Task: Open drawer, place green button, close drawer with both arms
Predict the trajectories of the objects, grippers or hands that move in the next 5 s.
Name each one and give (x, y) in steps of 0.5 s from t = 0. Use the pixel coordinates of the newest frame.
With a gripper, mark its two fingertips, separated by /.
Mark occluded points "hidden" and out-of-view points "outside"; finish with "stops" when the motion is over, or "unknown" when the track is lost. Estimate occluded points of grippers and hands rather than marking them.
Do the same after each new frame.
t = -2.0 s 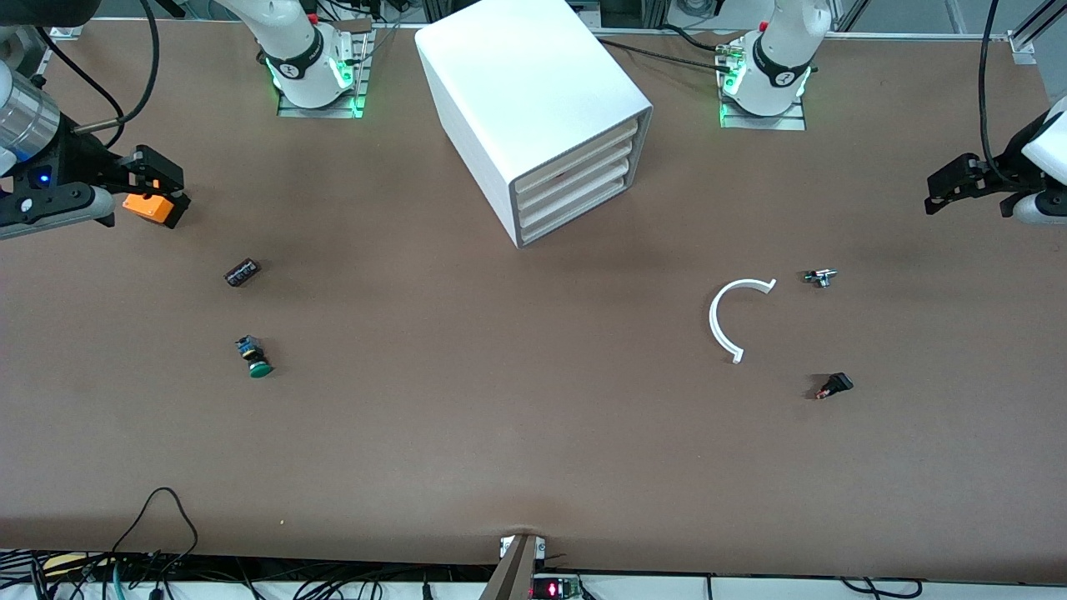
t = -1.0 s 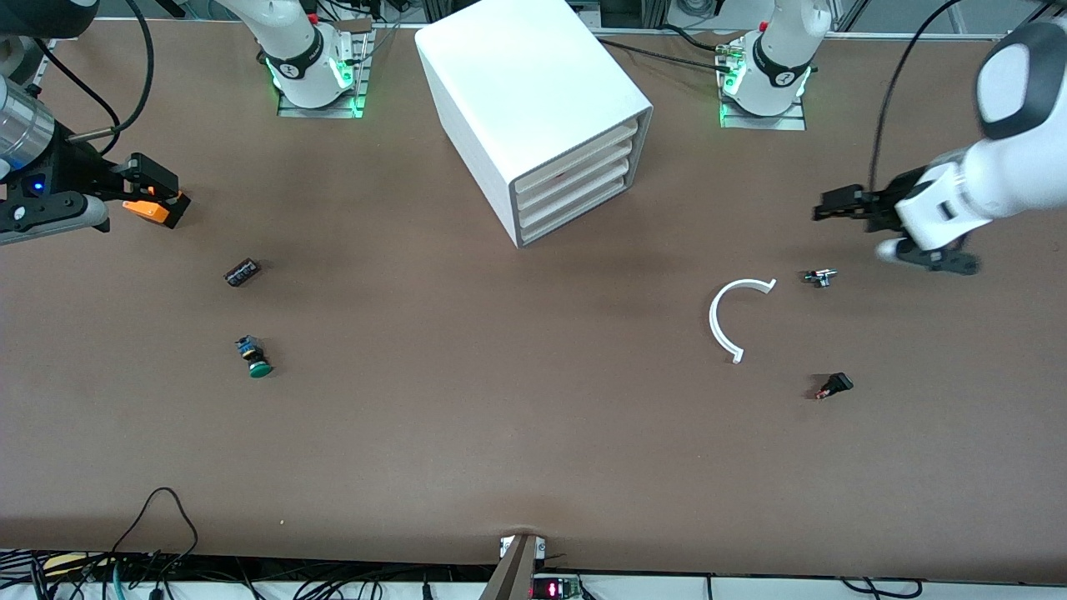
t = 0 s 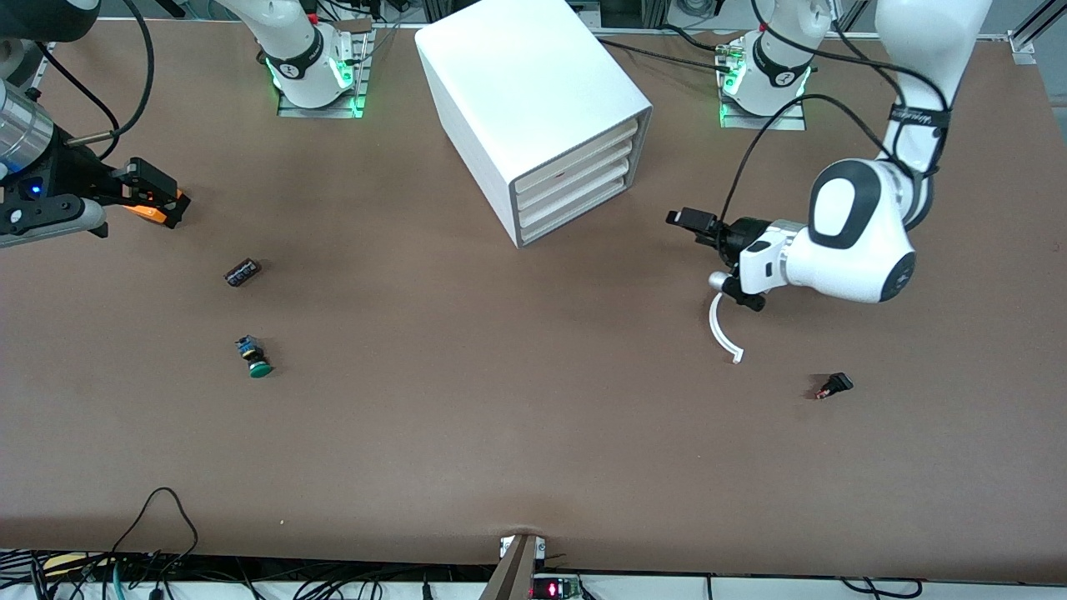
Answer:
white drawer: (550, 160) (550, 160) (550, 160) (550, 160) (550, 160) (551, 161) (552, 163) (554, 167) (565, 180) (580, 199) (588, 210)
robot's left gripper: (669, 218)/(696, 236) (624, 223)/(642, 244) (578, 202)/(586, 225) (565, 196)/(570, 215) (556, 191)/(559, 202) (557, 194)/(559, 199) (563, 202)/(564, 206) (566, 205)/(567, 209) (579, 223)/(580, 227) (595, 244)/(596, 248) (608, 256)/(609, 260)
robot's right gripper: (108, 231)/(176, 217) (108, 233)/(175, 219) (107, 233)/(175, 220) (107, 234)/(175, 220) (107, 234)/(174, 220) (120, 258)/(187, 244) (166, 286)/(223, 269) (203, 340)/(248, 318) (221, 363)/(261, 339) (233, 359)/(254, 347) (243, 358)/(257, 350)

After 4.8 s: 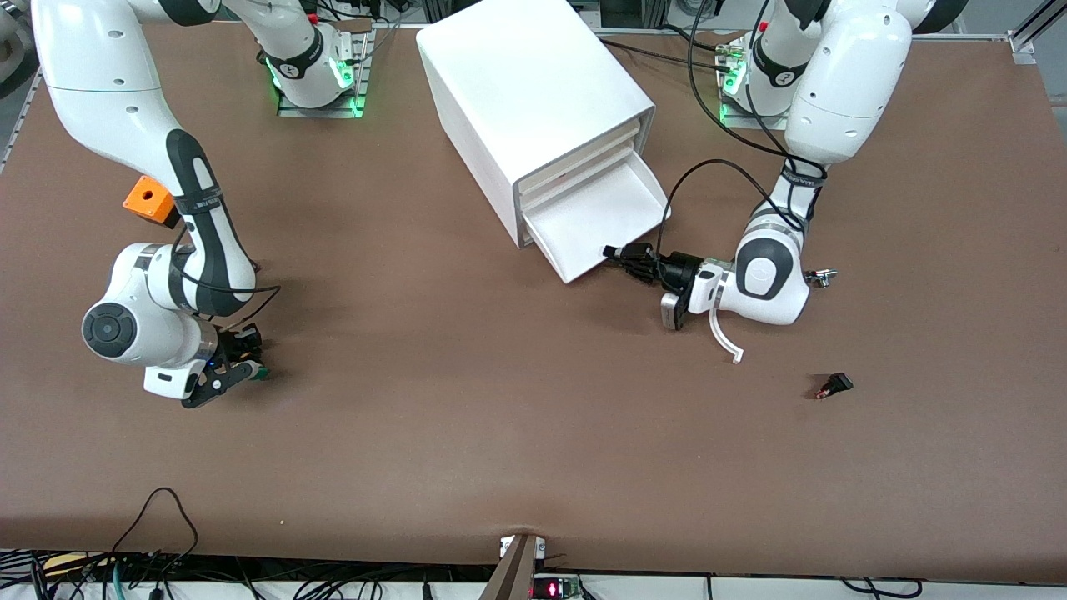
green push button: (253, 357) hidden hidden hidden hidden (597, 229) stops
robot's left gripper: (602, 251)/(603, 255) (616, 260)/(619, 267) (643, 248)/(652, 258) (717, 241)/(737, 255) (813, 243)/(852, 266) (871, 233)/(927, 245) (886, 234)/(946, 236) (881, 228)/(939, 231) (817, 252)/(872, 238) (706, 288)/(752, 269) (657, 309)/(697, 290)
robot's right gripper: (238, 357)/(252, 349) (249, 358)/(263, 349) (328, 331)/(346, 325) (456, 279)/(475, 276) (569, 218)/(587, 216) (589, 221)/(605, 221) (585, 218)/(605, 219) (521, 255)/(574, 256) (276, 295)/(336, 286) (162, 240)/(224, 226) (108, 239)/(173, 223)

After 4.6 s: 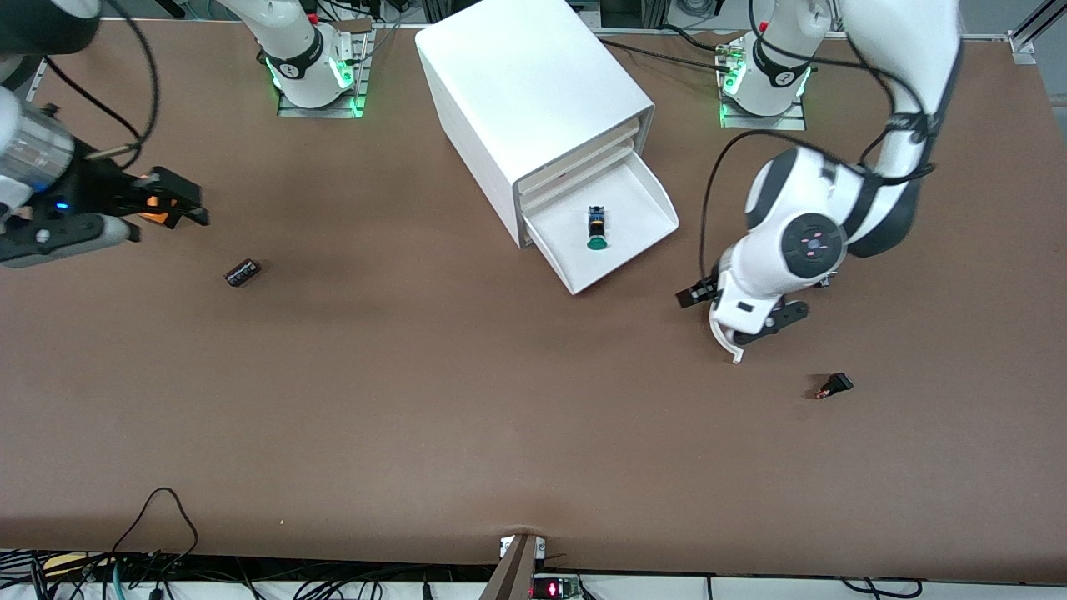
green push button: (597, 228) (595, 226) (593, 224) (579, 210) (563, 190) hidden hidden hidden hidden hidden hidden
white drawer: (595, 218) (592, 216) (590, 213) (576, 197) (558, 173) (551, 162) stops
robot's left gripper: (686, 297)/(730, 277) (649, 308)/(688, 289) (615, 284)/(652, 264) (589, 260)/(625, 239) (568, 236)/(604, 215) (552, 219)/(588, 199) (561, 235)/(598, 215) (641, 274)/(683, 258) (727, 286)/(772, 280) (817, 267)/(868, 265) (878, 225)/(936, 222)
robot's right gripper: (140, 235)/(203, 220) (107, 240)/(173, 224) (102, 243)/(170, 227) (100, 243)/(168, 228) (98, 243)/(166, 228) (98, 244)/(165, 229) (97, 253)/(165, 238) (96, 255)/(164, 240) (97, 255)/(165, 240) (107, 256)/(175, 240) (109, 257)/(176, 241)

